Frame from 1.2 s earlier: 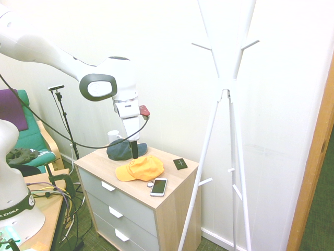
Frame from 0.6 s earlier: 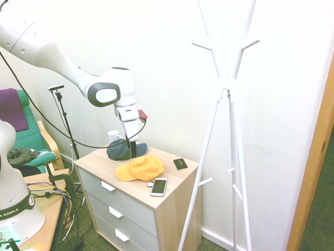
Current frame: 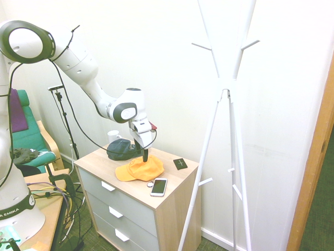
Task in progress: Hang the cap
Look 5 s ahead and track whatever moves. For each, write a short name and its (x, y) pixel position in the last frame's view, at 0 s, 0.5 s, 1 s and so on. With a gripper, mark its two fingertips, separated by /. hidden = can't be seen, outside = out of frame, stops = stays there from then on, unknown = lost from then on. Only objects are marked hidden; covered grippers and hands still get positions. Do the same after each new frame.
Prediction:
yellow baseball cap: (140, 169) (140, 169) (140, 169) (140, 169) (142, 168) (147, 158) (155, 136) (163, 115) (160, 76) (164, 44) (179, 51)
gripper: (145, 159)/(139, 152) (154, 157)/(148, 151) (154, 159)/(149, 152) (153, 159)/(150, 154) (153, 157)/(151, 155) (156, 142)/(156, 141) (156, 114)/(156, 114) (161, 91)/(161, 92) (158, 51)/(158, 53) (158, 11)/(158, 14) (180, 31)/(180, 34)

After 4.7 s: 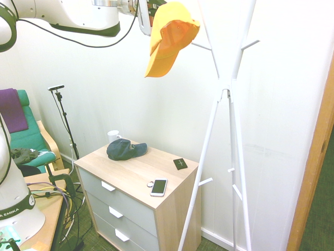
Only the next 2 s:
yellow baseball cap: (171, 37) (184, 61) (193, 79) (195, 83) (195, 83)
gripper: (167, 9)/(167, 12) (183, 40)/(183, 42) (185, 50)/(184, 57) (185, 48)/(183, 64) (175, 58)/(169, 67)

